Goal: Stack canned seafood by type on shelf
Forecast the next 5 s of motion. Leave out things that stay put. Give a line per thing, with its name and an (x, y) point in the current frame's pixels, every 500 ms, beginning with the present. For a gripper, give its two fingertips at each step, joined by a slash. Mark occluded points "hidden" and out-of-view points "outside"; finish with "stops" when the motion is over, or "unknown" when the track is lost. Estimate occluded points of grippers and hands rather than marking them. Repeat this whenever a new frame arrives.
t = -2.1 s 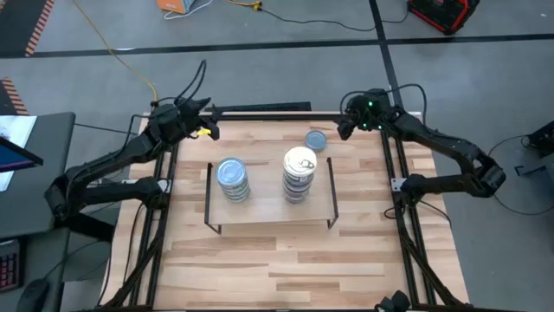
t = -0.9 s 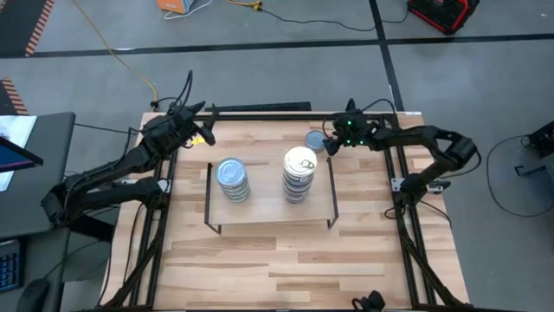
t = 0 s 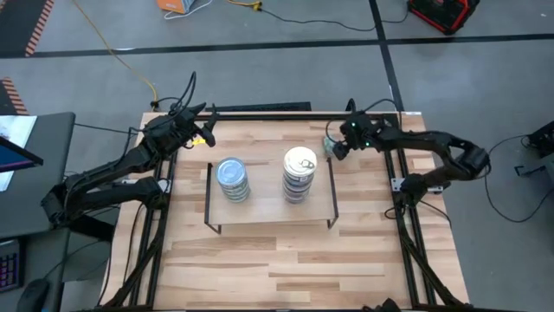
small blue-lidded seafood can: (330, 144) (325, 146) (325, 145) (325, 145) (326, 144) (326, 142) (337, 121) (343, 94) (322, 97) (295, 108) (275, 123)
robot's left gripper: (207, 103)/(219, 113) (207, 103)/(219, 113) (207, 103)/(219, 113) (207, 104)/(219, 113) (207, 103)/(219, 113) (207, 104)/(219, 114) (204, 108)/(214, 120) (218, 100)/(223, 117) (248, 100)/(251, 121) (266, 99)/(268, 122) (266, 102)/(269, 125)
robot's right gripper: (334, 146)/(344, 138) (335, 146)/(344, 136) (332, 142)/(342, 132) (321, 148)/(330, 138) (322, 149)/(331, 139) (320, 150)/(327, 141) (331, 128)/(335, 123) (339, 94)/(344, 86) (316, 106)/(319, 95) (288, 114)/(290, 102) (268, 121)/(268, 109)

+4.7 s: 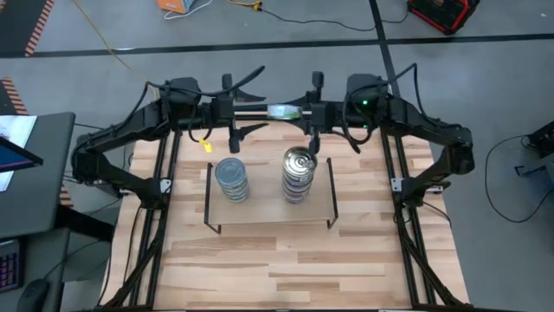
small blue-lidded seafood can: (284, 112) (269, 130) (253, 148) (238, 166) (228, 164) (227, 167) (229, 171) (228, 170) stops
robot's left gripper: (266, 100)/(268, 122) (268, 111)/(269, 131) (261, 116)/(263, 126) (236, 157)/(236, 166) (221, 157)/(222, 167) (224, 158)/(225, 167) (228, 166)/(229, 176) (229, 162)/(231, 181) (230, 165)/(230, 185) (231, 166)/(231, 186) (240, 164)/(239, 185)
robot's right gripper: (279, 118)/(280, 105) (265, 125)/(264, 111) (272, 139)/(272, 114) (327, 126)/(333, 96) (337, 134)/(342, 108) (331, 148)/(336, 123) stops

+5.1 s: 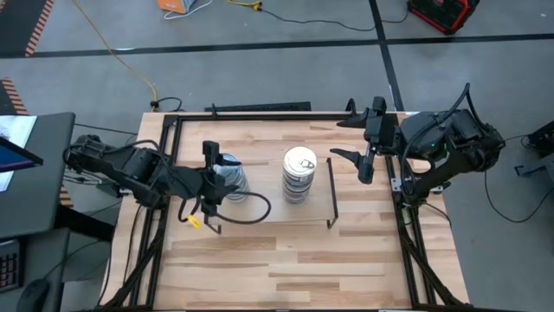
robot's left gripper: (241, 164)/(240, 185) (220, 146)/(225, 167) (201, 137)/(209, 157) (200, 135)/(210, 153) (201, 142)/(210, 160) (201, 141)/(210, 159) (198, 139)/(206, 158) (188, 161)/(192, 181) (201, 187)/(200, 207) (200, 204)/(194, 223) (200, 197)/(195, 215)
robot's right gripper: (331, 150)/(337, 124) (331, 150)/(337, 125) (331, 150)/(337, 125) (332, 154)/(337, 128) (332, 154)/(337, 128) (332, 154)/(337, 128) (340, 160)/(347, 136) (354, 165)/(359, 143) (353, 173)/(356, 154) (358, 175)/(361, 157) (360, 173)/(363, 155)

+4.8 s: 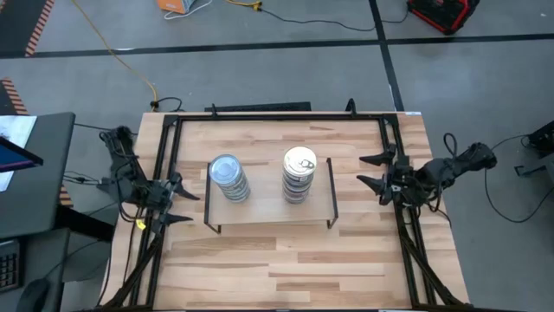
robot's left gripper: (199, 201)/(193, 219) (204, 199)/(199, 217) (212, 193)/(206, 210) (216, 187)/(212, 203) (217, 184)/(215, 200) (217, 179)/(217, 195) stops
robot's right gripper: (357, 176)/(360, 158) (366, 169)/(368, 152) (361, 171)/(365, 153) (359, 165)/(363, 148) (351, 167)/(355, 152) (349, 169)/(352, 154) (347, 170)/(350, 157) stops

